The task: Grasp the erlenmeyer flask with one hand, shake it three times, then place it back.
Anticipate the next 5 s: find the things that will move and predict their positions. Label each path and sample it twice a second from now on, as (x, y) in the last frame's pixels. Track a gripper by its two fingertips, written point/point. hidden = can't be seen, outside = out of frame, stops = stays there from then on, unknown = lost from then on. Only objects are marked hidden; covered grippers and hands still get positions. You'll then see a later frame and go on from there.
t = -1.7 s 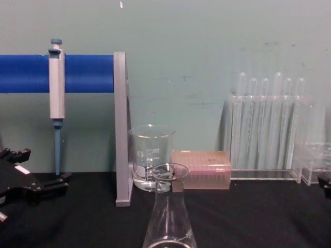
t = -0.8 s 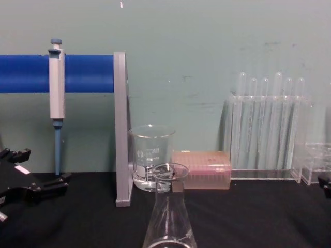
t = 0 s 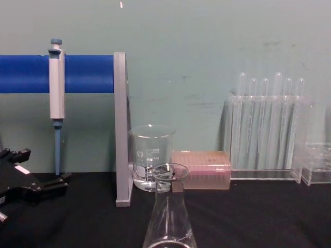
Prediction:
robot's right gripper: outside outside (296, 218)/(326, 190) (242, 225)/(267, 193) (204, 221)/(228, 189) (181, 215)/(204, 185) (164, 208)/(187, 179) (154, 204)/(178, 174) (147, 199)/(172, 169) (144, 198)/(169, 169) (144, 197)/(170, 169)

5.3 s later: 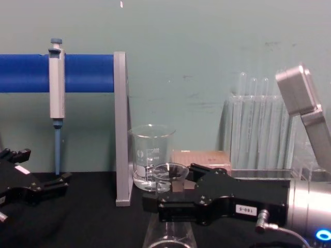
glass erlenmeyer flask: (170, 222) (170, 222) (170, 222) (170, 222) (171, 216) (173, 200) (197, 159) (232, 146) (227, 146) (162, 157) (187, 150)
robot's right gripper: (144, 198)/(170, 169) (144, 198)/(170, 169) (148, 192)/(164, 174) (151, 189)/(163, 176) (151, 189)/(163, 176) (156, 158)/(169, 147) (185, 112)/(200, 103) (223, 101)/(239, 93) (217, 100)/(233, 93) (149, 108)/(165, 99) (120, 113)/(136, 104)

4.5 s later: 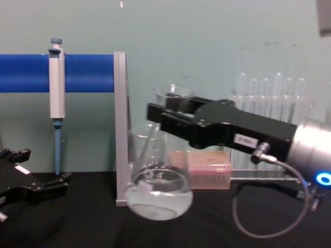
glass erlenmeyer flask: (162, 157) (187, 150) (212, 143) (256, 135) (287, 132) (240, 137) (173, 145) (193, 139) (245, 129) (244, 131) (221, 139)
robot's right gripper: (149, 108)/(165, 99) (120, 113)/(136, 104) (172, 101)/(188, 93) (280, 85)/(298, 78) (316, 83)/outside (228, 90)/(245, 83) (145, 96)/(163, 87) (174, 88)/(191, 80) (277, 78)/(295, 71) (281, 80)/(299, 74) (201, 91)/(217, 84)

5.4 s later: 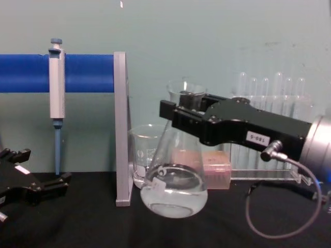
glass erlenmeyer flask: (177, 154) (173, 172) (171, 188) (172, 199) (173, 207) (172, 215) (173, 220) stops
robot's right gripper: (164, 105)/(180, 97) (159, 121)/(175, 113) (156, 140)/(172, 132) (156, 153)/(171, 145) (156, 165)/(171, 156) (153, 177)/(168, 166) (153, 184)/(167, 174) (154, 186)/(169, 175) (155, 186)/(169, 176) (154, 189)/(170, 177) (147, 194)/(177, 172)

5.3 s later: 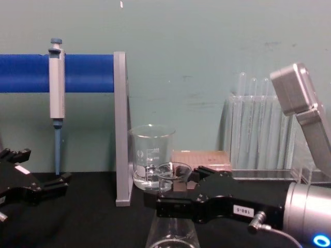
robot's right gripper: (146, 194)/(178, 171) (149, 198)/(180, 174) (183, 214)/(213, 189) (225, 187)/(257, 167) (243, 168)/(281, 157) (250, 179)/(288, 171) stops

